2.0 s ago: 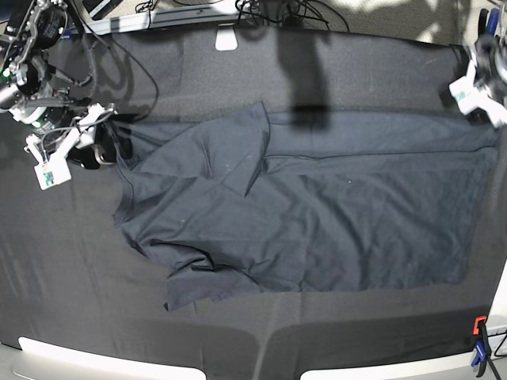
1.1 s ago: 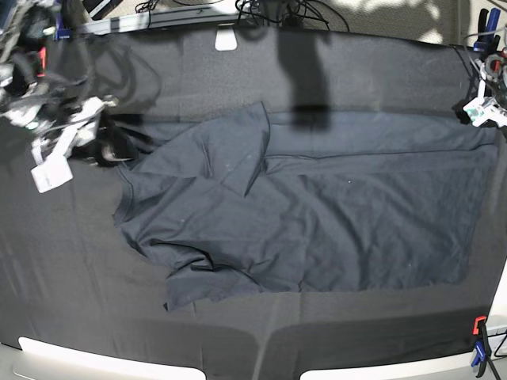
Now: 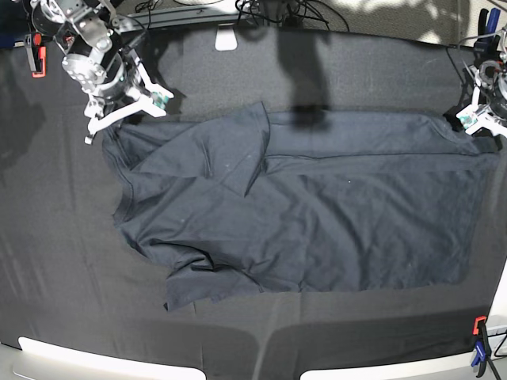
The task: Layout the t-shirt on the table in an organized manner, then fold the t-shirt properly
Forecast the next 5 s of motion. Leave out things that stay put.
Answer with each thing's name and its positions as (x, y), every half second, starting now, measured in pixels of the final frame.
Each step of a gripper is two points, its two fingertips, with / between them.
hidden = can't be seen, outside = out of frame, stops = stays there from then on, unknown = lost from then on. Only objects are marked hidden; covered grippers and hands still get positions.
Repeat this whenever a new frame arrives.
dark blue t-shirt: (299, 203) (299, 203) (296, 196) (283, 164) (281, 138) stops
robot's left gripper: (478, 137)/(478, 136) (478, 137)/(477, 136) (477, 121)/(477, 120) (481, 77)/(480, 77) (499, 69)/(493, 55) (505, 90)/(495, 72) outside outside/(493, 212) (481, 220)/(467, 223) (469, 225)/(455, 227) (461, 226)/(460, 226)
robot's right gripper: (131, 109)/(125, 122) (123, 127)/(116, 140) (108, 134)/(108, 135) (91, 69)/(91, 70) (87, 40)/(85, 46) (111, 49)/(108, 55) (153, 157)/(125, 175) (189, 201)/(161, 213) (188, 211)/(161, 222) (187, 209)/(160, 220) (183, 229)/(157, 238)

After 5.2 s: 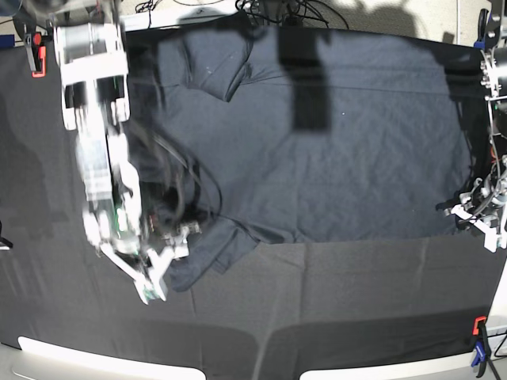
dark blue t-shirt: (281, 136) (281, 136) (281, 136) (281, 136) (281, 137) (281, 136) (281, 136) (281, 136) (282, 140) (283, 136) (286, 126)
robot's left gripper: (461, 226)/(460, 226) (461, 224)/(460, 224) (461, 224)/(460, 224) (461, 224)/(460, 225) (463, 233)/(462, 233) (467, 227)/(466, 227) (467, 225)/(466, 225) (467, 226)/(467, 226) (468, 229)/(467, 229) (490, 225)/(490, 225) (487, 206)/(487, 207)
robot's right gripper: (179, 253)/(154, 260) (169, 250)/(146, 256) (168, 246)/(146, 250) (175, 254)/(167, 255) (180, 285)/(180, 285) (185, 259)/(162, 270) (172, 251)/(151, 248) (196, 251)/(182, 249) (188, 278)/(187, 279) (211, 250)/(210, 251) (176, 224)/(175, 224)

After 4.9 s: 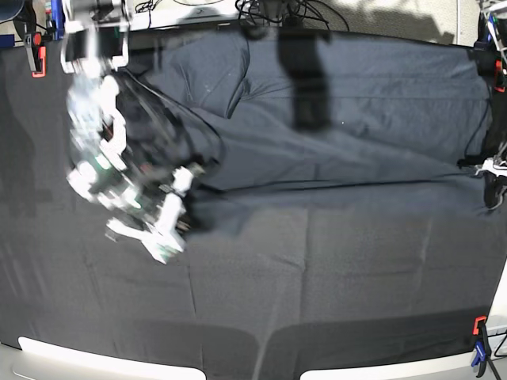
dark blue t-shirt: (285, 127) (288, 123) (288, 114) (285, 110) (284, 106) stops
robot's left gripper: (491, 208)/(490, 208) (480, 201)/(480, 201) (492, 173)/(492, 173) (486, 151)/(485, 151) (492, 146)/(478, 148) (500, 166)/(484, 165) (492, 186)/(474, 185) (486, 183)/(468, 182) stops
robot's right gripper: (184, 228)/(184, 228) (159, 198)/(158, 199) (160, 181)/(159, 182) (158, 169)/(157, 170) (169, 148)/(155, 157) (176, 177)/(158, 188) (180, 223)/(163, 230) (168, 217)/(152, 221) (170, 189)/(155, 192) (165, 200)/(165, 200) (199, 134)/(198, 135)

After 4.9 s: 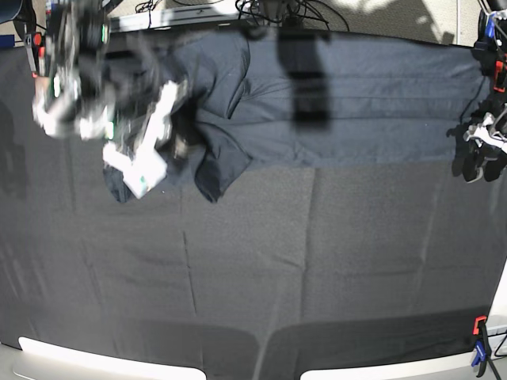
robot's left gripper: (486, 181)/(468, 181) (486, 182)/(468, 181) (486, 181)/(468, 180) (486, 177)/(468, 176) (490, 147)/(473, 148) (503, 119)/(488, 124) (504, 107)/(488, 112) (488, 109)/(475, 116) (470, 125)/(459, 132) (474, 124)/(462, 131) outside/(505, 146)
robot's right gripper: (194, 149)/(193, 150) (204, 98)/(203, 99) (230, 85)/(224, 92) (235, 82)/(220, 100) (162, 145)/(143, 158) stops

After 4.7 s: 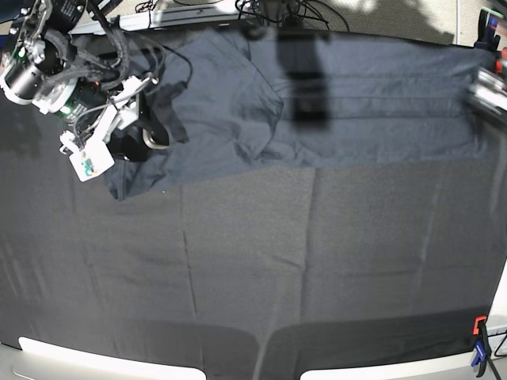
robot's left gripper: (503, 142)/(489, 145) (494, 143)/(477, 135) (500, 119)/(486, 116) (486, 123)/(474, 122) (475, 118)/(462, 116) (468, 105)/(459, 104) (451, 111)/(451, 111) (499, 123)/(499, 123) (502, 117)/(491, 121) (471, 112)/(459, 112) (465, 98)/(456, 98)

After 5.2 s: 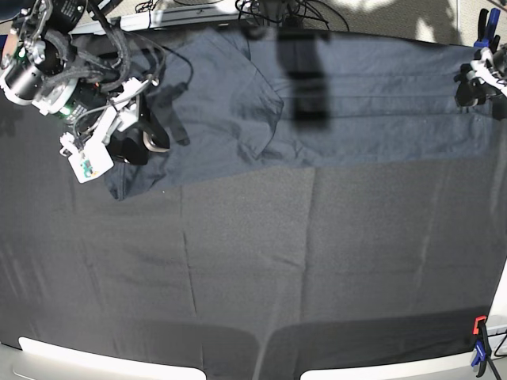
dark blue t-shirt: (284, 104) (284, 104) (284, 104) (284, 104) (284, 104) (284, 104) (284, 104) (286, 105) (298, 110) (292, 110) (262, 112)
robot's left gripper: (464, 100)/(455, 100) (454, 112)/(446, 113) (455, 118)/(447, 120) (491, 127)/(481, 124) (485, 112)/(475, 108) (485, 113)/(475, 109) (464, 109)/(455, 106) (458, 114)/(457, 114) (487, 130)/(486, 130) (463, 127)/(463, 126) (376, 129)/(375, 129)
robot's right gripper: (162, 151)/(143, 164) (162, 151)/(143, 164) (162, 151)/(143, 164) (162, 152)/(143, 165) (161, 146)/(143, 159) (161, 146)/(143, 159) (161, 146)/(143, 159) (161, 146)/(143, 159) (161, 146)/(143, 159) (162, 150)/(143, 163) (134, 161)/(115, 173)

